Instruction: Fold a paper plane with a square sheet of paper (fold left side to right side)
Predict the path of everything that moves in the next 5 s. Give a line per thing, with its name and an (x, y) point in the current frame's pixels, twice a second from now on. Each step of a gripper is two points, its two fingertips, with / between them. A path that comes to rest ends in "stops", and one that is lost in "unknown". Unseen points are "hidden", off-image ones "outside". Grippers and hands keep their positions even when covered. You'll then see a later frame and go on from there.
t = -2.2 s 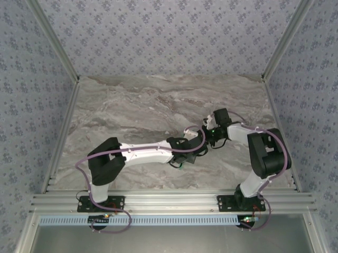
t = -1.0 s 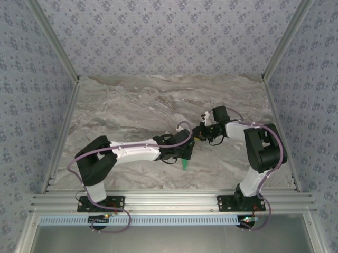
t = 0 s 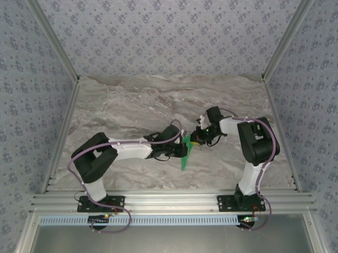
robot's right gripper: (189, 142)/(190, 142) (189, 142)/(190, 142) (189, 142)/(189, 142) (189, 142)/(189, 142) (192, 134)/(196, 137) (188, 133)/(195, 139) (186, 134)/(194, 139) stops

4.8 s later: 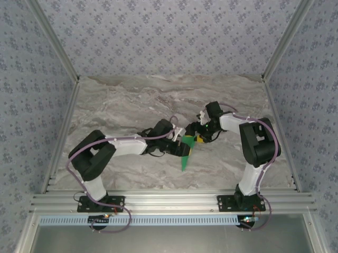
robot's left gripper: (183, 151)/(190, 152) (183, 160)/(193, 165) (183, 159)/(193, 165) (185, 160)/(190, 164) (186, 162)/(188, 162) (186, 161)/(187, 162) (186, 161)/(187, 161) (185, 160)/(185, 160) stops

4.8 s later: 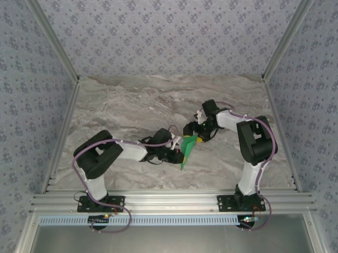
robot's left gripper: (184, 160)/(184, 160) (182, 159)/(182, 159) (183, 159)/(183, 159) (182, 159)/(182, 159) (180, 158)/(180, 158) (180, 157)/(180, 157) (180, 157)/(180, 157) (180, 157)/(181, 157) (179, 157)/(182, 156) (175, 150)/(179, 149) (178, 147)/(182, 146)
robot's right gripper: (183, 136)/(193, 140) (183, 136)/(193, 140) (186, 130)/(196, 135) (191, 141)/(196, 144) (186, 142)/(189, 143) (186, 140)/(193, 143) (184, 142)/(191, 144) stops

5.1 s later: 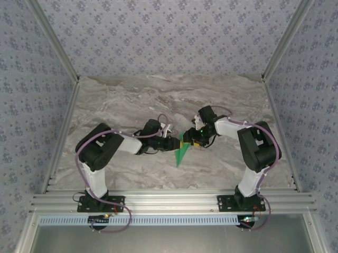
robot's right gripper: (184, 142)/(191, 144) (183, 140)/(191, 142) (183, 136)/(191, 139) (182, 136)/(190, 139) (182, 137)/(191, 140) (181, 136)/(190, 139) (184, 134)/(189, 135) (182, 138)/(185, 139) (183, 139)/(186, 140) stops

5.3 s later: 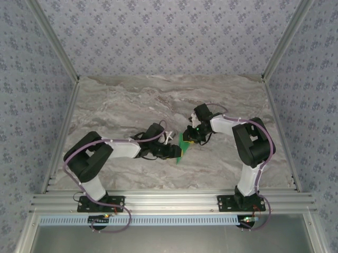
robot's left gripper: (176, 156)/(182, 155) (180, 155)/(184, 154) (182, 155)/(184, 154) (183, 156)/(183, 156) (184, 157)/(184, 157) (183, 157)/(183, 157) (179, 157)/(181, 157) (186, 158)/(188, 157) (184, 160)/(185, 160) (181, 161)/(183, 161) (181, 161)/(181, 161)

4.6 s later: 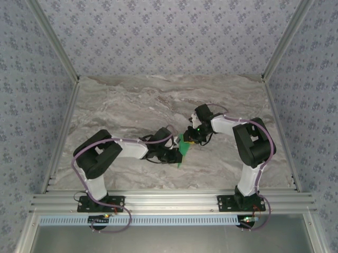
green paper: (184, 147) (184, 145) (185, 145) (185, 143) (186, 140) stops
robot's left gripper: (181, 161)/(182, 161) (181, 161)/(181, 161) (181, 161)/(181, 161) (181, 161)/(181, 161) (181, 161)/(181, 161) (177, 159)/(177, 159) (183, 154)/(184, 153) (183, 155)/(184, 155) (185, 156)/(185, 156) stops
robot's right gripper: (184, 141)/(187, 142) (186, 137)/(188, 137) (183, 149)/(184, 149) (181, 152)/(182, 152) (184, 146)/(185, 146) (184, 145)/(185, 145) (184, 145)/(185, 146) (184, 145)/(185, 146) (185, 145)/(186, 145) (187, 141)/(187, 142) (188, 137)/(189, 138)

